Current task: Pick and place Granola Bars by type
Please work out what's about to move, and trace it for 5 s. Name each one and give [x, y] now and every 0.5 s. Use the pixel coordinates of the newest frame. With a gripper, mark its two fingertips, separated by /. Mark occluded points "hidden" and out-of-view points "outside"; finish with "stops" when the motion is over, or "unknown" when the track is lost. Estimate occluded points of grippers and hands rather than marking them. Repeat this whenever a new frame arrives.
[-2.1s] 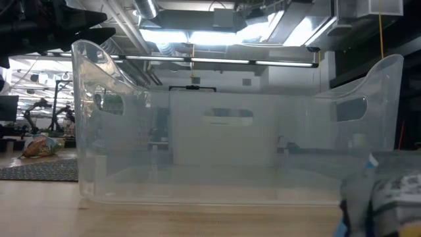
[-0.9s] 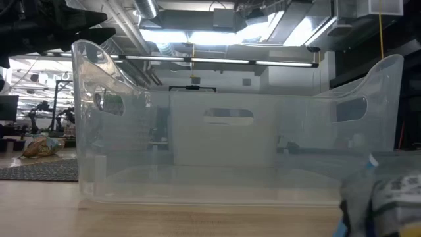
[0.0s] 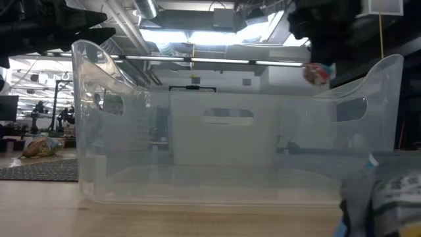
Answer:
red and orange granola bar: [318, 74] [275, 59] [253, 71] [223, 86] [219, 94] [218, 94] hidden hidden hidden hidden hidden
robot's right gripper: [310, 79]/[311, 80] [270, 60]/[270, 61] [245, 69]/[245, 70] [220, 88]/[220, 89] [214, 99]/[214, 99] [214, 99]/[214, 100] [215, 98]/[214, 100] [223, 71]/[223, 74] [277, 11]/[269, 23] outside outside

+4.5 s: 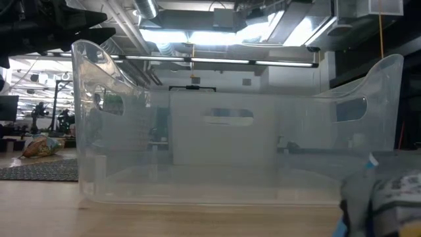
green and blue granola bar: [384, 199] [384, 199] [384, 199] [384, 199] hidden hidden hidden [407, 48] [375, 43] [300, 35] [250, 17]
clear plastic bin: [237, 139] [237, 139] [237, 139] [237, 139] [231, 139] [224, 138] [220, 138] stops
robot's right gripper: outside outside outside outside outside outside outside outside outside [320, 55]/[319, 55] [259, 33]/[258, 34]

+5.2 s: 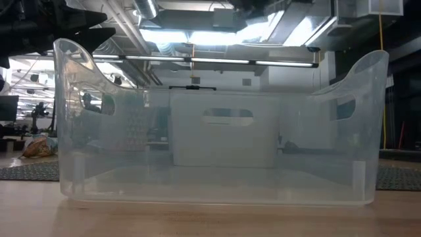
green and blue granola bar: [249, 3] [246, 1] [232, 7] [192, 50] [191, 156] stops
robot's left gripper: [116, 30]/[108, 18] [116, 30]/[108, 18] [116, 30]/[108, 18] [116, 30]/[108, 18] [116, 30]/[108, 18] [116, 30]/[108, 18] [114, 21]/[106, 3] outside outside outside outside
robot's right gripper: [244, 11]/[244, 12] [256, 5]/[254, 7] [244, 26]/[242, 28] [254, 74]/[251, 76] [257, 53]/[245, 71] [225, 6]/[227, 14] [255, 41]/[258, 44] [280, 20]/[277, 29] [281, 31]/[278, 34] stops

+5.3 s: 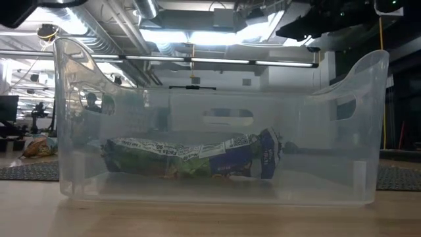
green and blue granola bar: hidden hidden hidden hidden hidden hidden hidden [166, 5] [172, 13] [182, 25] [190, 43]
robot's left gripper: outside outside outside outside outside [55, 58]/[56, 57] [127, 2]/[128, 1] [177, 4]/[177, 3] outside [199, 23]/[199, 22] [226, 51]/[226, 50]

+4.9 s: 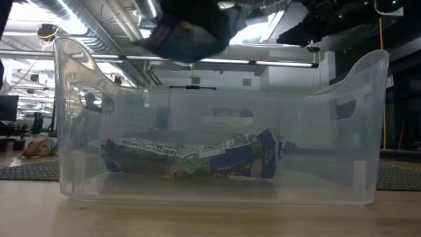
green and blue granola bar: [189, 36] [194, 72] [198, 109] [203, 145] stops
red and orange granola bar: [41, 147] [41, 147] [41, 147] [41, 147] [41, 147] [41, 147] [41, 147] [44, 147] [48, 147] stops
robot's left gripper: [224, 47]/[224, 45] [225, 56]/[225, 48] [207, 52]/[206, 17] [136, 53]/[131, 38] [109, 54]/[109, 50] [38, 84]/[55, 87] [35, 114]/[57, 115] [44, 127]/[73, 127] [36, 145]/[66, 148] [45, 152]/[65, 155] [56, 154]/[57, 154]

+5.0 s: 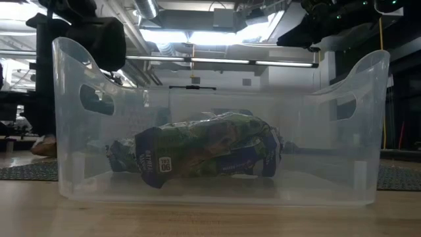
red and orange granola bar: [51, 146] [99, 105] hidden hidden hidden [196, 1] [211, 32] [226, 63] hidden hidden hidden
robot's left gripper: [56, 154]/[57, 154] [100, 127]/[100, 127] [172, 25]/[172, 25] outside outside [215, 5]/[215, 5] [226, 30]/[227, 30] [233, 66]/[234, 66] [230, 100]/[230, 99] [217, 116]/[217, 116] [218, 130]/[218, 130]

